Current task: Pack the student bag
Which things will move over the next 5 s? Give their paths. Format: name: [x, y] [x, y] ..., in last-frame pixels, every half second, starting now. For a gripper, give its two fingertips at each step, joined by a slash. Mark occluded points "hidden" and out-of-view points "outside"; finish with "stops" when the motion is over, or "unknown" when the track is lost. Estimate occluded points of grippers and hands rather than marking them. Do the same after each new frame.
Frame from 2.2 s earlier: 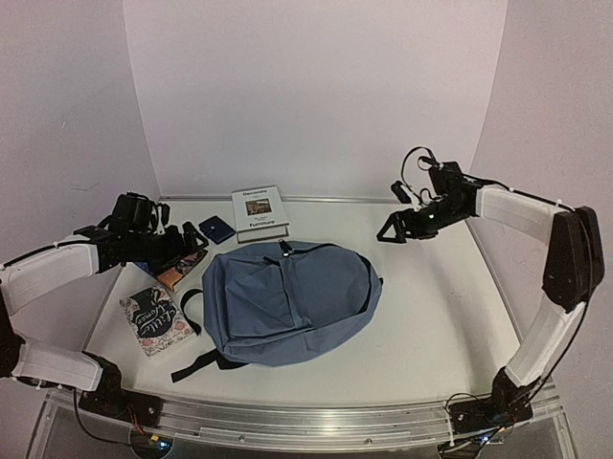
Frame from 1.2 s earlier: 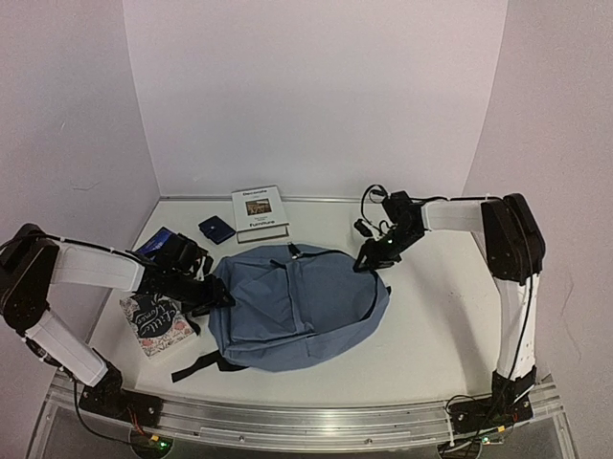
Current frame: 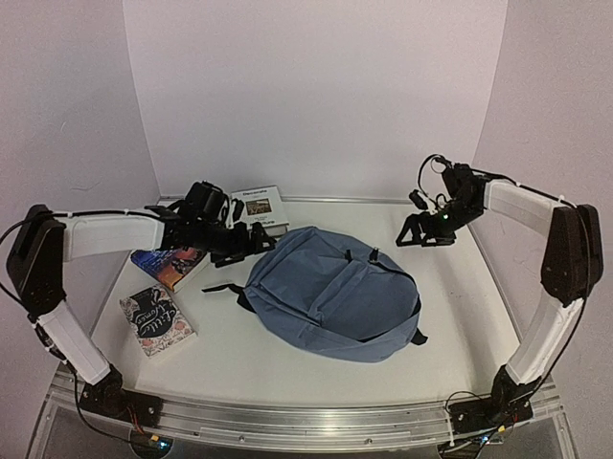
blue-grey backpack: [333, 296] [339, 297] [348, 297] [351, 291] [348, 288] [348, 289] [360, 289] [365, 285] [365, 285] [364, 277] [363, 267]
robot's left gripper: [244, 259]/[274, 248] [236, 310]/[265, 297] [276, 289]/[301, 278] [314, 242]/[340, 233] [286, 244]/[316, 236] [269, 273]/[299, 262] [299, 263]/[323, 253] [273, 220]/[300, 209] [284, 295]/[309, 287] [302, 270]/[312, 266] [270, 244]/[296, 235]
robot's right gripper: [398, 244]/[421, 245] [380, 253]/[401, 261] [394, 289]/[416, 298] [383, 310]/[403, 317] [390, 281]/[411, 280] [396, 263]/[418, 265] [399, 305]/[417, 309] [406, 245]/[422, 248] [418, 263]/[438, 266] [417, 299]/[428, 304] [408, 265]/[425, 268]

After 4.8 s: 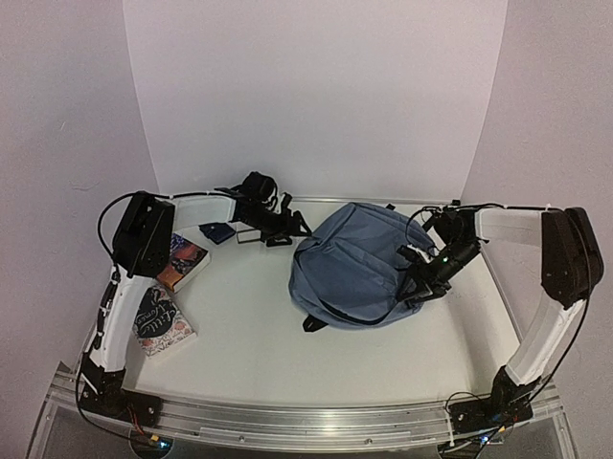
blue-grey backpack: [363, 267] [363, 267] [358, 268] [348, 271] stops
robot's left gripper: [292, 243]/[311, 235] [267, 265]/[296, 255] [287, 293]/[301, 290] [270, 251]/[285, 245] [276, 257]/[302, 259] [318, 307]/[334, 310] [332, 311]/[345, 314] [334, 309]/[347, 313] [341, 310]/[354, 314] [342, 325]/[352, 327] [348, 325]/[352, 326]
robot's right gripper: [399, 297]/[412, 300] [417, 245]/[439, 248] [411, 273]/[428, 277] [389, 307]/[404, 310] [400, 290]/[413, 285] [395, 294]/[409, 287] [392, 299]/[405, 293] stops

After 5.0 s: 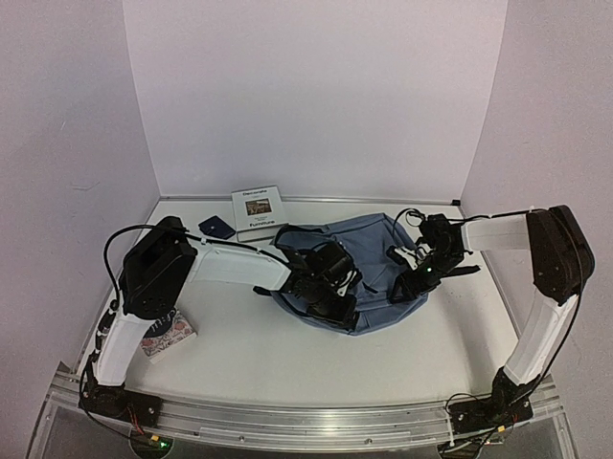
blue-grey backpack: [349, 273] [353, 272] [361, 269] [359, 270] [359, 270] [359, 269] [360, 268] [362, 269] [368, 270] [366, 271] [368, 275]
robot's left gripper: [348, 325]/[351, 326] [332, 322]/[332, 322] [319, 327]/[319, 327] [338, 314]/[339, 314] [342, 304]/[342, 304] [339, 299]/[339, 299] [335, 297]/[335, 297] [307, 279]/[307, 279] [307, 283]/[308, 283] [315, 284]/[315, 284] [304, 277]/[305, 277]
robot's right gripper: [392, 301]/[404, 295] [396, 298]/[410, 291] [408, 284]/[423, 277] [384, 281]/[394, 270] [358, 307]/[364, 290] [352, 303]/[359, 289] [351, 302]/[351, 301] [370, 302]/[370, 302] [388, 298]/[396, 277] [339, 301]/[348, 282] [342, 291]/[342, 291]

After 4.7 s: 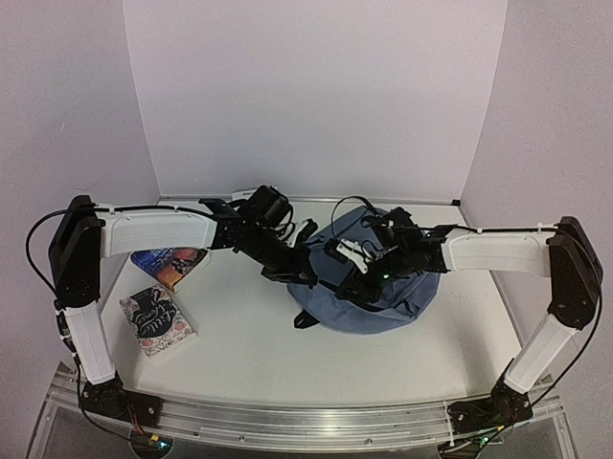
blue-grey backpack: [366, 272] [370, 278] [372, 281] [373, 282] [374, 283] [378, 286] [377, 284] [374, 283] [371, 283] [367, 283] [364, 283]
robot's left gripper: [316, 283]/[316, 283] [297, 270]/[297, 270] [302, 272]/[302, 272] [311, 276]/[311, 276] [301, 268]/[302, 268] [306, 264]/[306, 264] [312, 266]/[312, 266] [303, 270]/[303, 270] [311, 255]/[311, 254] [304, 253]/[304, 253] [240, 233]/[256, 221]
robot's right gripper: [337, 295]/[341, 288] [353, 296]/[353, 296] [375, 311]/[381, 286] [328, 295]/[338, 276] [330, 291]/[330, 291] [346, 304]/[346, 303] [349, 301]/[350, 301] [353, 303]/[353, 303] [345, 295]/[345, 295] [338, 285]/[338, 285] [313, 294]/[313, 294]

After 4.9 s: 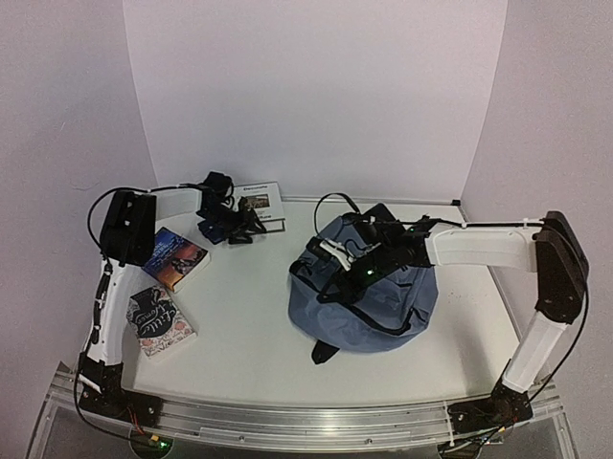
blue-grey backpack: [365, 283] [361, 281] [359, 280] [359, 279] [355, 278] [356, 280] [359, 283] [358, 283] [373, 279] [391, 275] [396, 273]
robot's left gripper: [253, 241]/[267, 231] [247, 233]/[266, 222] [270, 299]/[288, 293] [279, 304]/[290, 301] [275, 303]/[282, 301] [272, 300]/[280, 298] [246, 277]/[267, 271] [230, 249]/[253, 240] [282, 280]/[300, 274] [267, 252]/[286, 242] [223, 208]/[243, 196]
robot's right gripper: [321, 297]/[321, 297] [293, 287]/[307, 280] [312, 292]/[324, 282] [326, 296]/[326, 296] [365, 243]/[365, 243] [394, 261]/[394, 261] [392, 267]/[399, 261] [388, 260]/[409, 247] [403, 261]/[421, 252] [424, 251]/[444, 244] [415, 196]/[439, 197]

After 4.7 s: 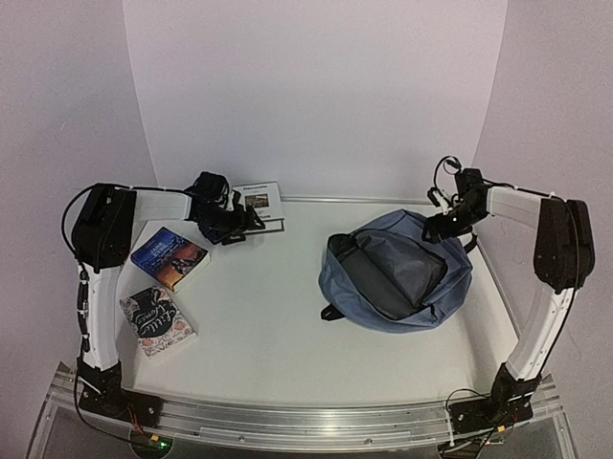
white Decorate Furniture book: [258, 208] [258, 208] [258, 208] [258, 208] [264, 209] [268, 217] [268, 238] [267, 258] [267, 271] stops
robot's left gripper: [246, 239]/[265, 228] [222, 207]/[241, 196] [220, 220]/[239, 210] [222, 224]/[236, 215] [232, 219]/[242, 214] [251, 221]/[259, 218] [251, 231]/[259, 228] [244, 267]/[254, 265] [218, 269]/[242, 265] [218, 242]/[242, 237] [230, 243]/[252, 240]
robot's right gripper: [424, 237]/[446, 231] [399, 191]/[421, 195] [307, 195]/[328, 204] [288, 217]/[305, 225] [285, 215]/[303, 222] [297, 218]/[313, 224] [291, 222]/[301, 228] [281, 249]/[298, 253] [284, 227]/[311, 223] [285, 292]/[310, 293] [277, 297]/[301, 300]

